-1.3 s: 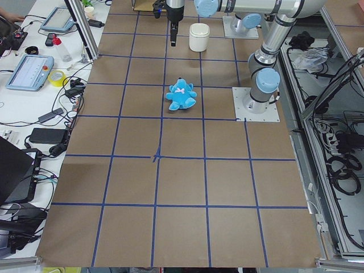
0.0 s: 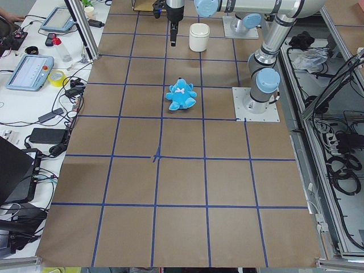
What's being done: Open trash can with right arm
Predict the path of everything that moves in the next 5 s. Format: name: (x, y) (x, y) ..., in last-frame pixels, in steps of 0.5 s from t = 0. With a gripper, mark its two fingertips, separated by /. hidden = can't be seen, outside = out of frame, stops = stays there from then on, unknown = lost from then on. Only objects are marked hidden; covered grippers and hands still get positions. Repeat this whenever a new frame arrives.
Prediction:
right gripper: outside outside (197, 15)/(199, 15) (197, 22)/(199, 22) (198, 22)/(199, 22) (198, 22)/(199, 22) (198, 22)/(199, 22) outside outside outside outside

